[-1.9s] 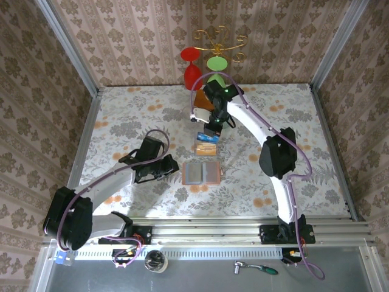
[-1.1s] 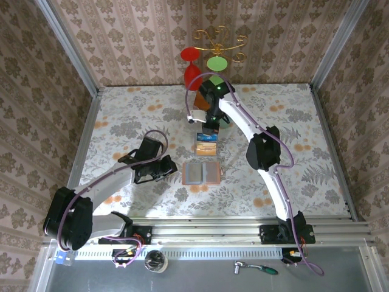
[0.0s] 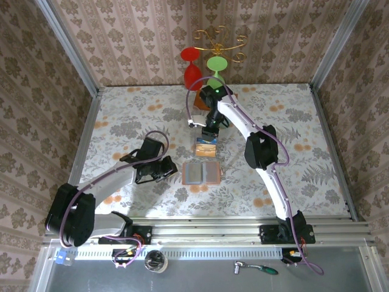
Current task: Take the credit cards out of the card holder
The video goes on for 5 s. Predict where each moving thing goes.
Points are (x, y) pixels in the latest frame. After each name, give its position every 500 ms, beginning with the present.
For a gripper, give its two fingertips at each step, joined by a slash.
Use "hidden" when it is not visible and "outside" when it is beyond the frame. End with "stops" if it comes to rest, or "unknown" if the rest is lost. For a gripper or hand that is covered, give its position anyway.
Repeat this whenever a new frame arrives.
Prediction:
robot's left gripper: (175, 171)/(176, 171) (175, 173)/(176, 172) (176, 173)/(177, 172) (177, 174)/(178, 173) (178, 171)/(179, 170) (180, 170)/(181, 169) (183, 171)/(184, 171) (184, 172)/(184, 172) (183, 174)/(183, 174) stops
robot's right gripper: (206, 141)/(206, 139) (208, 132)/(209, 129) (210, 135)/(210, 134) (209, 133)/(210, 132) (209, 135)/(209, 134) (206, 143)/(208, 142) (199, 159)/(200, 159) (201, 165)/(202, 165) (201, 167)/(205, 167) (197, 167)/(203, 168) (194, 169)/(198, 170)

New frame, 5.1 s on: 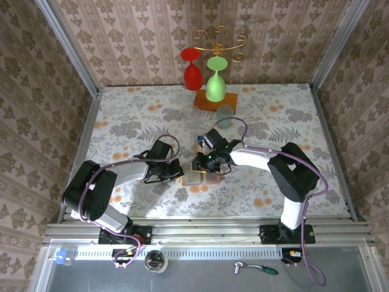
robot's left gripper: (182, 175)/(183, 174) (181, 174)/(182, 174) (181, 174)/(182, 174) (181, 174)/(182, 174) (180, 172)/(182, 171) (186, 171)/(190, 169) (190, 171)/(193, 170) (195, 167)/(198, 166) (204, 168)/(207, 167) (211, 165)/(214, 163) (211, 163)/(215, 162)
robot's right gripper: (193, 169)/(198, 170) (193, 169)/(197, 170) (195, 171)/(199, 172) (196, 171)/(201, 171) (198, 172)/(202, 173) (198, 172)/(202, 173) (199, 172)/(203, 173) (205, 166)/(209, 167) (216, 162)/(220, 164) stops

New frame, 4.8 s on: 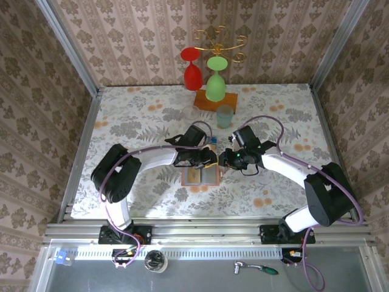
robot's left gripper: (212, 164)/(216, 162) (203, 166)/(207, 164) (187, 170)/(190, 168) (186, 172)/(189, 170) (187, 173)/(188, 172) (187, 173)/(187, 173) (187, 173)/(187, 173) (187, 173)/(187, 173) (187, 173)/(187, 173) (190, 171)/(190, 171) (190, 173)/(191, 172)
robot's right gripper: (219, 163)/(224, 164) (212, 164)/(216, 165) (197, 168)/(202, 169) (194, 168)/(199, 168) (195, 170)/(200, 170) (195, 171)/(200, 172) (196, 172)/(201, 172) (199, 172)/(204, 172) (201, 172)/(206, 172) stops

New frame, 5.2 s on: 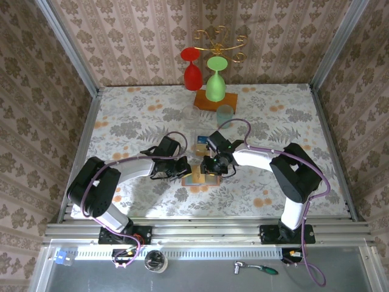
orange credit card: (198, 174) (198, 174) (198, 174) (198, 174) (199, 173) (201, 172) (204, 169) (208, 165) (210, 159) (211, 151) (209, 147)
robot's left gripper: (190, 173)/(191, 172) (190, 173)/(191, 173) (190, 174)/(191, 173) (191, 173)/(191, 173) (191, 173)/(191, 173) (191, 173)/(191, 173) (191, 173)/(191, 173) (191, 171)/(192, 171) (189, 166)/(189, 166) (183, 169)/(184, 169) (178, 170)/(179, 169)
robot's right gripper: (203, 172)/(208, 173) (201, 171)/(205, 172) (201, 172)/(205, 173) (200, 172)/(203, 173) (201, 172)/(203, 172) (204, 170)/(205, 170) (208, 168)/(209, 168) (211, 164)/(211, 165) (212, 157)/(212, 157) (213, 150)/(213, 149) (208, 138)/(208, 138)

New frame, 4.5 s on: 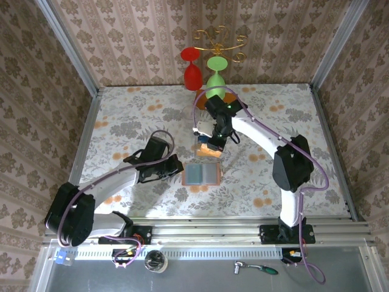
robot's left gripper: (182, 169)/(183, 169) (177, 170)/(178, 169) (172, 170)/(173, 170) (171, 171)/(172, 171) (174, 171)/(174, 171) (177, 171)/(177, 170) (181, 171)/(182, 170) (183, 173)/(184, 173) (183, 175)/(184, 175) stops
robot's right gripper: (212, 148)/(212, 147) (207, 138)/(207, 137) (208, 140)/(208, 140) (207, 142)/(208, 140) (207, 141)/(208, 139) (206, 146)/(209, 144) (205, 154)/(208, 153) (202, 166)/(205, 166) (200, 171)/(203, 171) (198, 170)/(202, 170) (195, 171)/(200, 172)

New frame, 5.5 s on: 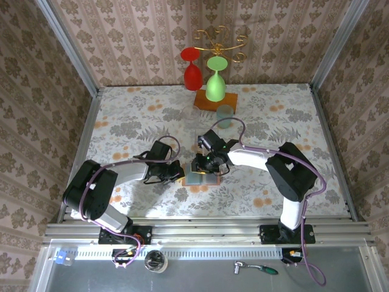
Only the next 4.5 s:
robot's left gripper: (184, 176)/(184, 176) (183, 176)/(184, 176) (183, 176)/(184, 176) (183, 176)/(183, 176) (183, 172)/(185, 171) (188, 172)/(191, 170) (192, 171)/(195, 169) (200, 168)/(203, 166) (209, 170)/(214, 168) (204, 167)/(211, 163)
robot's right gripper: (193, 170)/(197, 171) (193, 172)/(198, 173) (196, 173)/(201, 173) (198, 172)/(202, 173) (198, 173)/(203, 174) (199, 174)/(203, 175) (200, 174)/(205, 175) (209, 165)/(214, 165) (220, 165)/(224, 166) (218, 166)/(222, 167)

